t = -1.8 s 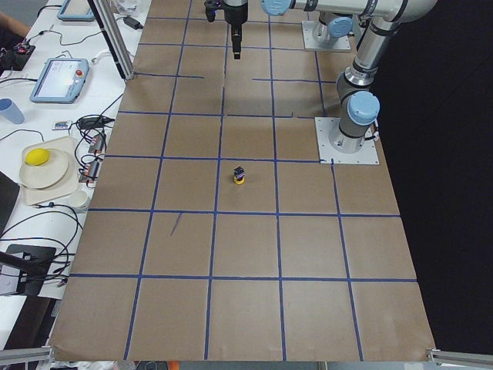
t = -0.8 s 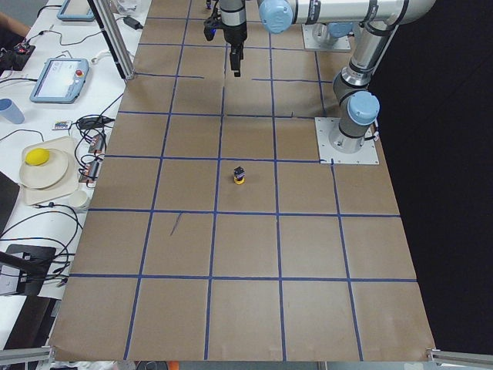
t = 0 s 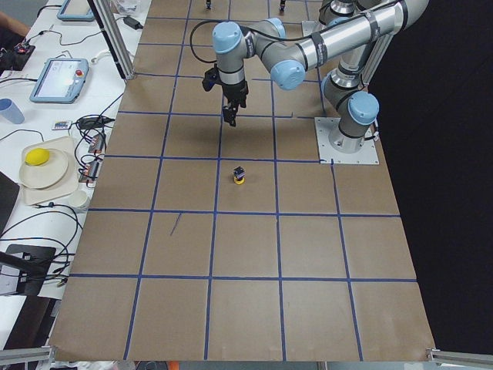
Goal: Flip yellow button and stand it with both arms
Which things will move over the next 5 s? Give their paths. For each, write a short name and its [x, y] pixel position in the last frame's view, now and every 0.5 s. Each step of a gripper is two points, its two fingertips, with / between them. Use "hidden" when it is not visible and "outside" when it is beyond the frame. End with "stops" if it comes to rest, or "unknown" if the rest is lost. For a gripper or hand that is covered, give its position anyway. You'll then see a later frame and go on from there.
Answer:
yellow push button with black body: [239, 176] [239, 176] [239, 176] [239, 176] [238, 167] [236, 159] [236, 133] [236, 99] hidden hidden hidden
left gripper: [233, 126]/[243, 108] [231, 144]/[245, 128] [230, 162]/[247, 148] [229, 181]/[249, 168] [230, 172]/[246, 162] [232, 161]/[241, 155] [233, 134]/[238, 130] [234, 92]/[238, 88] [237, 65]/[240, 61] [240, 38]/[242, 35] [242, 16]/[245, 13]

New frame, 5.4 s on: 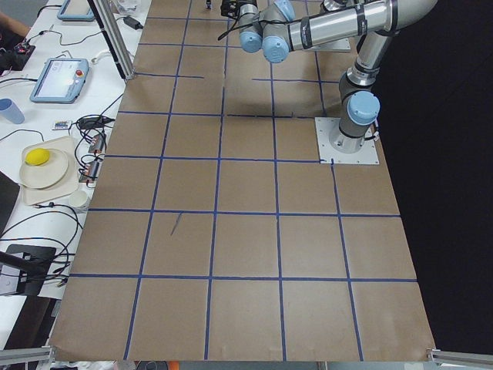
left gripper: [244, 12]/[246, 8] [245, 10]/[247, 7] [244, 10]/[247, 6] [242, 14]/[248, 4] [240, 19]/[247, 6] [237, 28]/[245, 13] [234, 47]/[241, 32] [230, 67]/[237, 51] [231, 66]/[236, 51] [233, 59]/[236, 45] [233, 58]/[236, 45]

